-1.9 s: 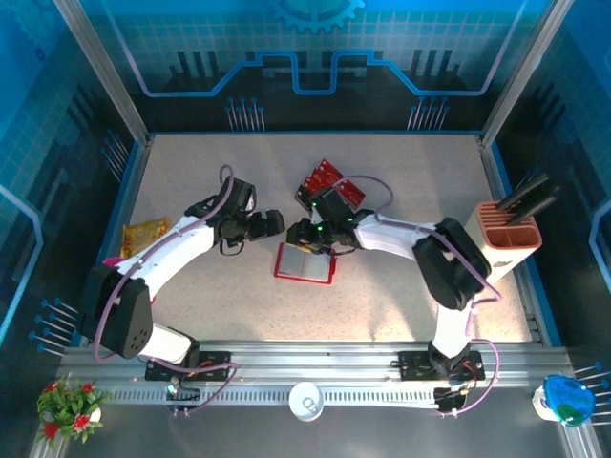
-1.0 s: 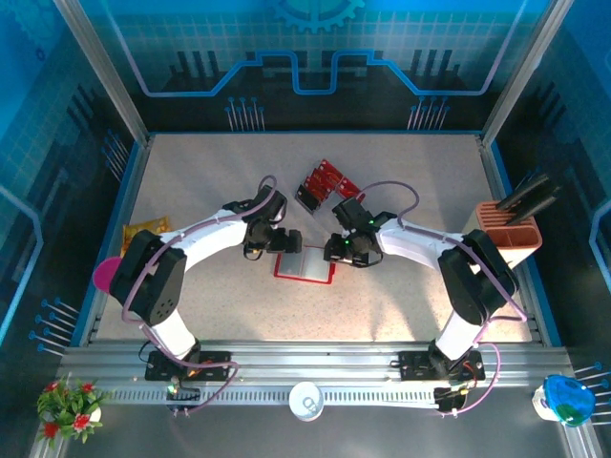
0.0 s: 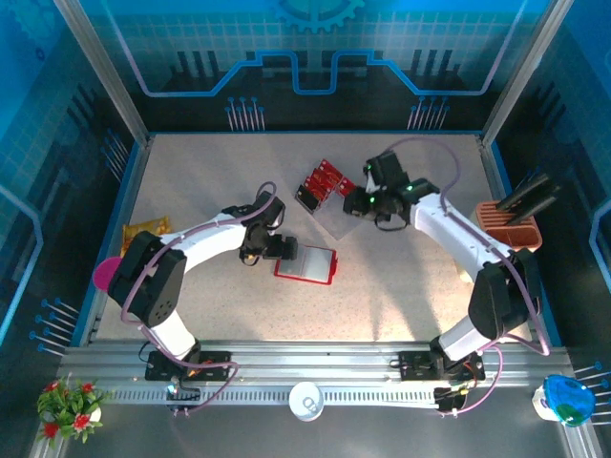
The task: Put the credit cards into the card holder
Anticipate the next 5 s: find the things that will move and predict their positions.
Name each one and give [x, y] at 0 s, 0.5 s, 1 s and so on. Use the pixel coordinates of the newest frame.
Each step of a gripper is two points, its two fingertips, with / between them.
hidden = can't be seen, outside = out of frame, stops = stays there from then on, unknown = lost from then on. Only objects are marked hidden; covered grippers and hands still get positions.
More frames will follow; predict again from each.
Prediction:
black credit card: [306, 199] [306, 199] [306, 199] [306, 199] [306, 199] [306, 199] [304, 198] [301, 194] [311, 187] [340, 206] [343, 217]
robot's left gripper: [258, 254]/[289, 255] [254, 242]/[286, 239] [242, 243]/[273, 236] [241, 242]/[272, 236] [240, 245]/[272, 238] [240, 247]/[271, 239] [240, 247]/[271, 239] [243, 247]/[273, 239] [257, 252]/[287, 246] [270, 263]/[301, 258] [279, 271]/[311, 268]
robot's right gripper: [347, 208]/[359, 211] [341, 176]/[352, 176] [308, 186]/[317, 185] [306, 197]/[314, 194] [309, 198]/[317, 195] [308, 201]/[315, 197] [308, 200]/[309, 200] [302, 195]/[302, 194] [318, 184]/[319, 184] [351, 211]/[351, 211] [356, 219]/[357, 219]

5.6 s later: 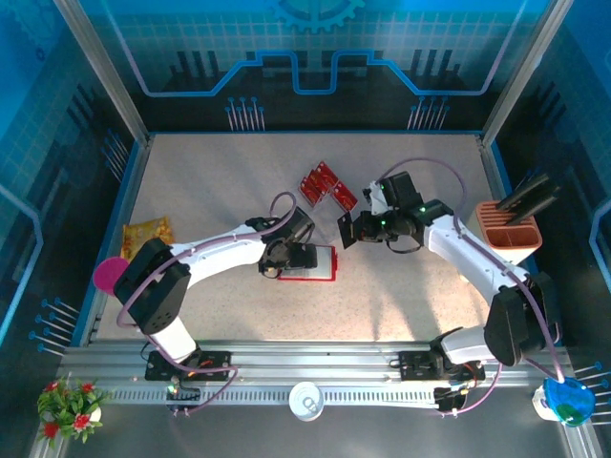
black credit card: [347, 230] [330, 239] [314, 249] [314, 251] [309, 248] [308, 250] [310, 255] stops
robot's left gripper: [274, 264]/[307, 262] [257, 254]/[290, 253] [257, 254]/[289, 254] [257, 259]/[289, 260] [254, 264]/[285, 266] [253, 265]/[285, 267] [253, 265]/[285, 267] [253, 265]/[285, 267] [253, 265]/[284, 267] [252, 265]/[284, 267] [251, 257]/[283, 260]
robot's right gripper: [353, 233]/[354, 233] [331, 248]/[332, 248] [321, 253]/[321, 254] [320, 254]/[320, 254] [315, 252]/[315, 252] [314, 254]/[314, 254] [317, 260]/[318, 260] stops

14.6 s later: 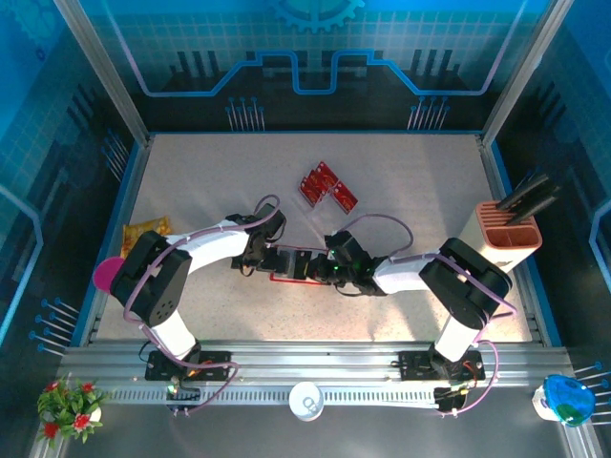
black credit card: [302, 265] [295, 265] [288, 264] [288, 264] [288, 264] [285, 264] stops
robot's left gripper: [247, 265]/[279, 269] [247, 265]/[279, 269] [241, 257]/[274, 257] [232, 255]/[265, 252] [230, 264]/[263, 262] stops
robot's right gripper: [307, 272]/[308, 272] [303, 272]/[303, 272] [296, 266]/[305, 269] [296, 254]/[297, 254] [298, 261]/[299, 261] [289, 264]/[290, 264] [288, 259]/[288, 259] [296, 262]/[297, 262] [288, 262]/[288, 262] [289, 262]/[289, 262] [294, 266]/[295, 266]

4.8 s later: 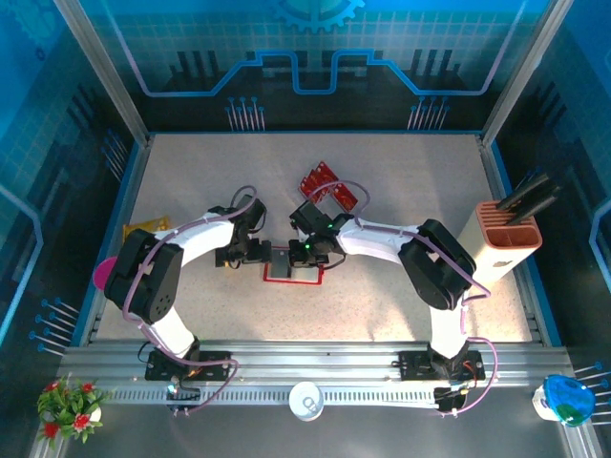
robot's left gripper: [230, 263]/[262, 260] [230, 264]/[262, 263] [230, 265]/[263, 263] [233, 262]/[265, 259] [244, 248]/[276, 243] [256, 243]/[286, 237] [261, 246]/[290, 239] [266, 245]/[294, 236] [266, 248]/[294, 239] [264, 253]/[292, 244] [265, 254]/[293, 246]
robot's right gripper: [294, 264]/[294, 264] [292, 267]/[292, 267] [290, 267]/[291, 267] [288, 257]/[292, 257] [309, 252]/[323, 251] [322, 260]/[323, 259] [335, 258]/[339, 258] [309, 261]/[310, 261] [313, 271]/[313, 271] stops

